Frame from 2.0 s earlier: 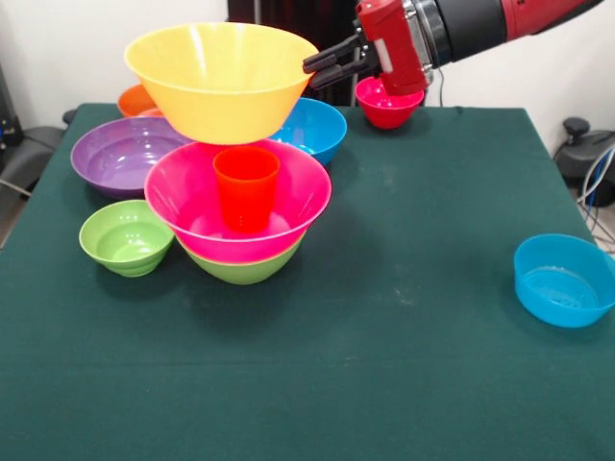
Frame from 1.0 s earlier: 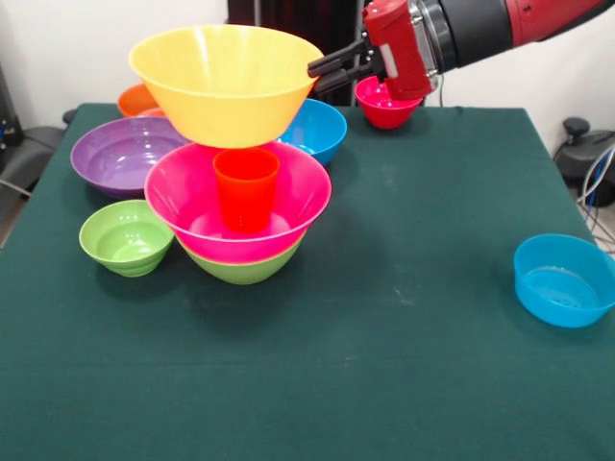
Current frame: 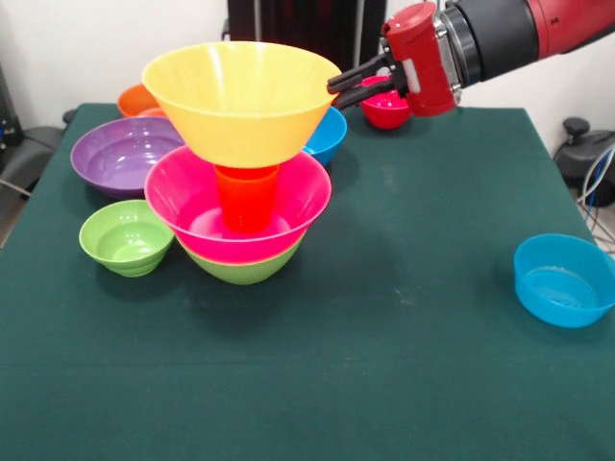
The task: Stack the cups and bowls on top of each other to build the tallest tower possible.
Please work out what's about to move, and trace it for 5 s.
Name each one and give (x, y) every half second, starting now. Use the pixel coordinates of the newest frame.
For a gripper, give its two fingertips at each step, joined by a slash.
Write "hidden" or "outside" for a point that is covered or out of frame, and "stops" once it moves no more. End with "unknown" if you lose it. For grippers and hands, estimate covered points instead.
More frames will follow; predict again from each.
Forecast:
red gripper with black fingers: (329, 86)/(334, 104) (330, 96)/(336, 113) (328, 94)/(334, 111) (330, 93)/(335, 110) (331, 95)/(338, 112) (327, 95)/(334, 112) (323, 94)/(329, 112) (322, 96)/(327, 113) stops

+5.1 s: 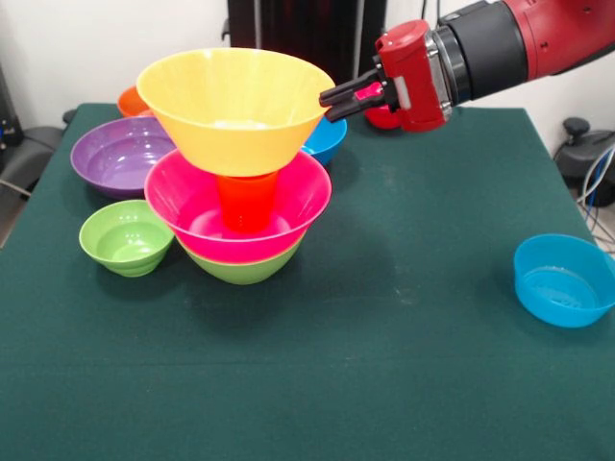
red gripper with black fingers: (321, 99)/(327, 116) (321, 101)/(327, 118) (319, 108)/(325, 124) (314, 112)/(322, 133) (310, 102)/(325, 142) (309, 100)/(326, 144) (309, 100)/(326, 144) (309, 100)/(326, 144) (310, 100)/(326, 144) (313, 101)/(329, 147) (324, 105)/(341, 152)

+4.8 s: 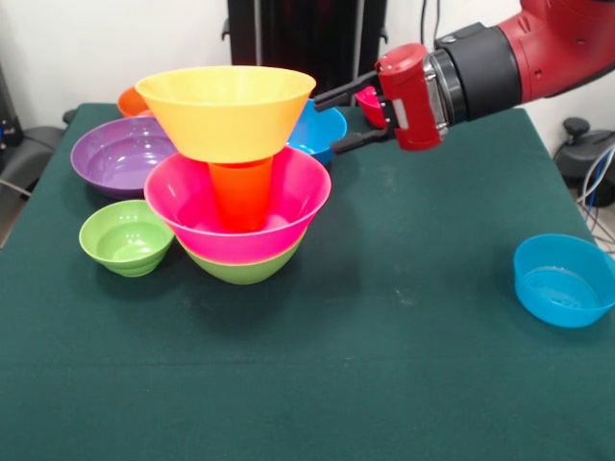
red gripper with black fingers: (315, 103)/(332, 149) (332, 108)/(348, 154) (343, 115)/(361, 162) (357, 124)/(375, 171) (365, 141)/(385, 186) (351, 157)/(375, 200) (342, 160)/(367, 203) (360, 142)/(384, 188) (372, 132)/(396, 180) (375, 120)/(401, 171) (379, 110)/(406, 163)

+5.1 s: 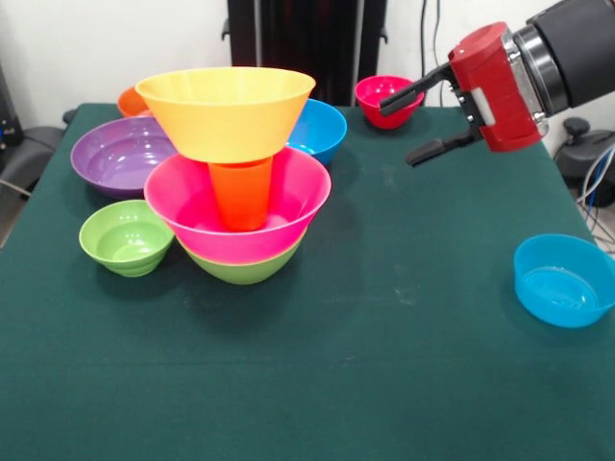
red gripper with black fingers: (381, 108)/(407, 160) (382, 99)/(409, 153) (368, 95)/(395, 149) (350, 77)/(378, 132) (337, 48)/(371, 107) (319, 22)/(355, 84) (278, 0)/(315, 59) outside outside outside (320, 0)/(371, 20)

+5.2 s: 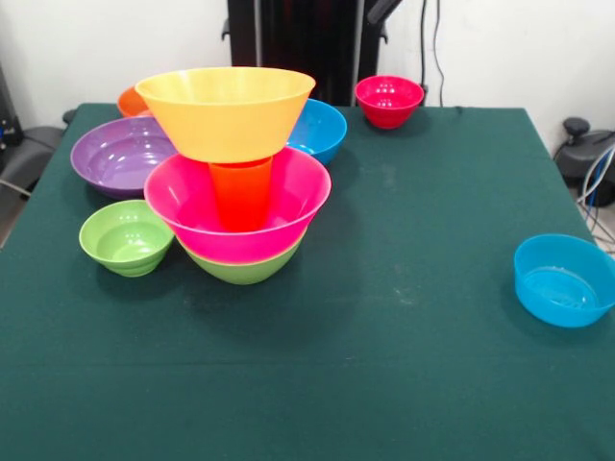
red gripper with black fingers: (320, 0)/(371, 20) (319, 12)/(366, 46) (315, 34)/(362, 71) (311, 56)/(358, 92) (304, 52)/(349, 86) (292, 43)/(335, 78) (285, 45)/(329, 80) (280, 50)/(324, 84) (277, 60)/(323, 93) (276, 67)/(321, 100) (268, 79)/(312, 109)

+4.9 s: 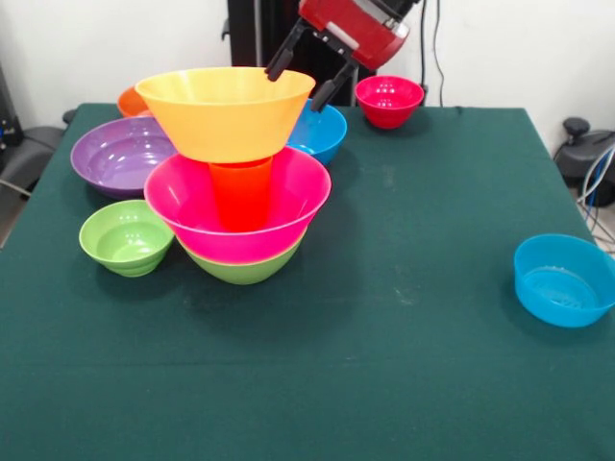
large yellow bowl: (226, 112) (226, 112) (190, 130) (218, 96) (222, 60) (229, 45) (230, 74) (225, 99) (219, 103) (209, 94) (205, 91)
red gripper with black fingers: (270, 77)/(315, 108) (258, 86)/(300, 117) (276, 97)/(290, 108) (294, 67)/(308, 80) (306, 29)/(319, 45) (316, 12)/(331, 29) (320, 47)/(332, 65) (313, 80)/(322, 97) (306, 88)/(316, 104) (296, 80)/(307, 95) (292, 77)/(303, 93)

